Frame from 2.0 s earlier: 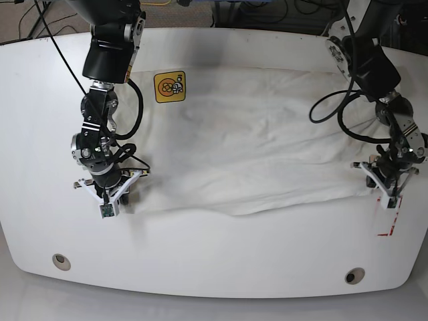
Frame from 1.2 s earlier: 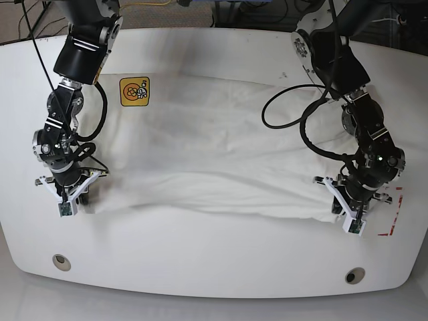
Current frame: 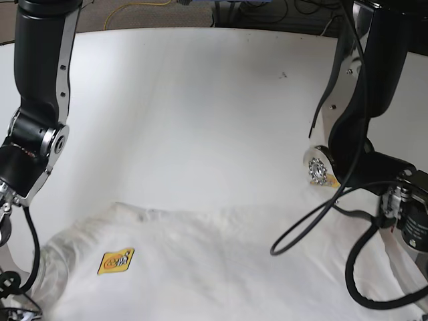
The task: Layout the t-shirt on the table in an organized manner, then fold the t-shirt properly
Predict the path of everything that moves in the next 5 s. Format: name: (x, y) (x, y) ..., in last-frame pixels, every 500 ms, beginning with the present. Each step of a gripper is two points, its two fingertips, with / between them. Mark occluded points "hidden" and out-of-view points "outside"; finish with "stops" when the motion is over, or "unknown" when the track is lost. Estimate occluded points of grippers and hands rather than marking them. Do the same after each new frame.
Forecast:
white printed t-shirt: (225, 271) (204, 291) (217, 237) (218, 177) (220, 168) (225, 192) (230, 257) (223, 280) (211, 266) (227, 214) (238, 175)
robot's left gripper: outside outside (378, 274)/(376, 273) (377, 146)/(376, 145) (376, 129)/(374, 128) (388, 226)/(386, 226) outside outside outside (392, 244)/(391, 244) (378, 137)/(377, 137)
robot's right gripper: outside outside (36, 227)/(33, 228) (80, 148)/(78, 148) (86, 138)/(84, 139) (84, 196)/(82, 196) (46, 301)/(44, 302) outside (25, 305)/(23, 306) (57, 205)/(55, 205) (80, 141)/(78, 142)

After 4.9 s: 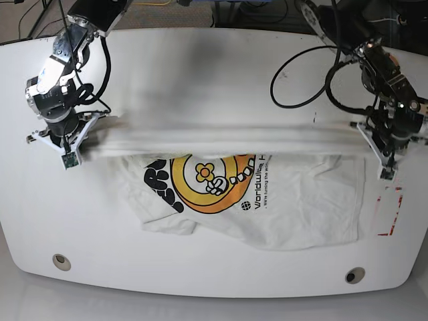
white printed t-shirt: (237, 179) (242, 158) (245, 146) (246, 147) (247, 146) (247, 141) (247, 139) (247, 138) (253, 137) (256, 134) (257, 132)
robot's left gripper: (382, 152)/(380, 152) (372, 85)/(370, 84) (383, 93)/(381, 92) (397, 117)/(396, 117) (399, 85)/(398, 85) (401, 90)/(396, 88) (399, 99)/(393, 97) (413, 117)/(389, 104) (427, 117)/(406, 107) (406, 107)/(386, 95) (400, 101)/(378, 91)
robot's right gripper: (76, 151)/(74, 152) (89, 109)/(87, 110) (92, 100)/(90, 101) (84, 121)/(83, 122) (92, 99)/(91, 99) (93, 90)/(92, 91) (99, 83)/(83, 88) (102, 74)/(77, 82) (108, 67)/(82, 75) (131, 74)/(106, 83) (142, 76)/(117, 86)

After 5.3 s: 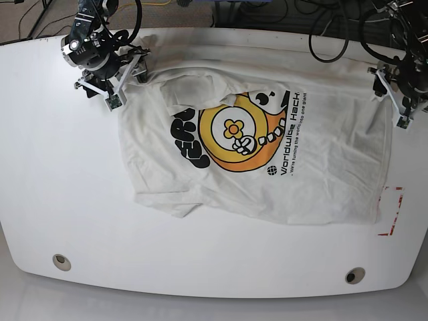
white printed t-shirt: (257, 132) (257, 132) (257, 132) (257, 132) (257, 132) (257, 132) (257, 132) (255, 134) (242, 140) (227, 144) (227, 144)
robot's left gripper: (403, 108)/(381, 99) (425, 105)/(403, 101) (412, 107)/(390, 104) (400, 96)/(381, 97) outside/(415, 124) (420, 138)/(397, 136) (407, 134)/(385, 130) (408, 132)/(386, 129) (403, 136)/(380, 131) (391, 145)/(368, 139) (383, 158)/(359, 152)
robot's right gripper: (141, 83)/(116, 93) (137, 83)/(112, 94) (138, 83)/(112, 94) (138, 84)/(112, 94) (137, 96)/(111, 106) (139, 131)/(113, 140) (148, 130)/(124, 137) (130, 145)/(126, 146) (105, 165)/(101, 166) (104, 178)/(99, 179) (109, 177)/(87, 185)

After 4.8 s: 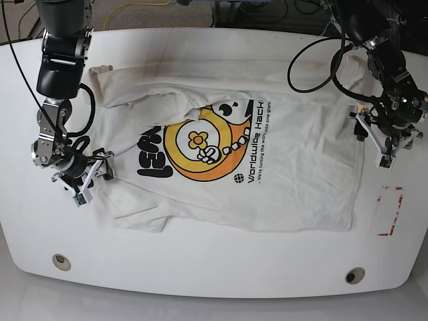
white printed t-shirt: (227, 144) (227, 144) (227, 146) (227, 151) (227, 155) stops
robot's left gripper: (384, 148)/(361, 142) (368, 167)/(345, 163) (344, 163)/(323, 158) (350, 163)/(330, 159) (350, 166)/(330, 162) (361, 175)/(339, 170) (369, 178)/(346, 172) (370, 175)/(347, 169) stops
robot's right gripper: (110, 180)/(94, 185) (109, 163)/(87, 169) (115, 148)/(106, 151) (109, 169)/(101, 170) (101, 176)/(87, 179) (124, 159)/(97, 170) (147, 144)/(120, 154) (158, 145)/(132, 154) (148, 147)/(142, 149) (143, 151)/(142, 151) (131, 170)/(129, 171)

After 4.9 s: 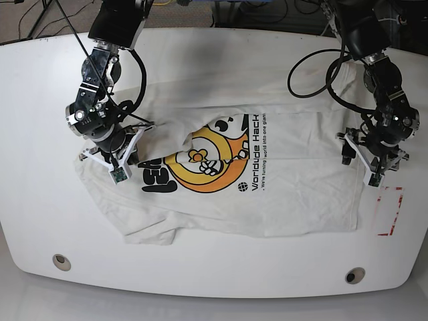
robot's left gripper: (369, 173)/(346, 167) (369, 172)/(346, 165) (368, 166)/(345, 160) (367, 163)/(345, 156) (367, 162)/(345, 156) (378, 160)/(355, 152) (395, 128)/(371, 122) (383, 101)/(360, 96) (378, 103)/(354, 98) (379, 107)/(355, 102) (379, 107)/(356, 102)
robot's right gripper: (133, 165)/(132, 166) (141, 184)/(139, 184) (145, 193)/(143, 193) (145, 201)/(140, 204) (148, 209)/(138, 213) (122, 168)/(94, 179) (87, 119)/(59, 124) (93, 93)/(66, 96) (102, 93)/(75, 95) (107, 95)/(86, 96) (100, 99)/(94, 99)

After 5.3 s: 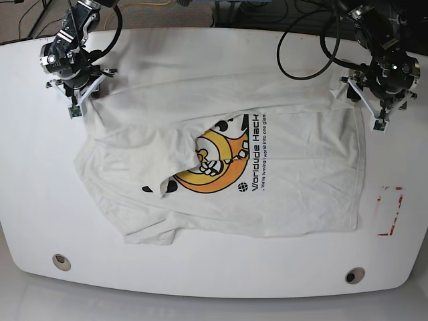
white printed t-shirt: (226, 155) (224, 154) (224, 154) (224, 154) (224, 154) (224, 154) (224, 154) (218, 158) (215, 160) stops
robot's left gripper: (379, 108)/(355, 103) (376, 109)/(353, 104) (376, 109)/(353, 104) (377, 112)/(354, 106) (363, 123)/(339, 115) (334, 125)/(319, 118) (335, 112)/(325, 107) (344, 110)/(334, 104) (344, 113)/(335, 108) (347, 116)/(338, 111) (352, 116)/(343, 111)
robot's right gripper: (93, 95)/(88, 96) (82, 99)/(77, 101) (76, 100)/(55, 110) (64, 116)/(41, 130) (79, 123)/(54, 134) (108, 124)/(97, 127) (113, 120)/(108, 122) (94, 120)/(89, 121) (78, 121)/(74, 123) (64, 122)/(60, 123) (54, 132)/(50, 134)

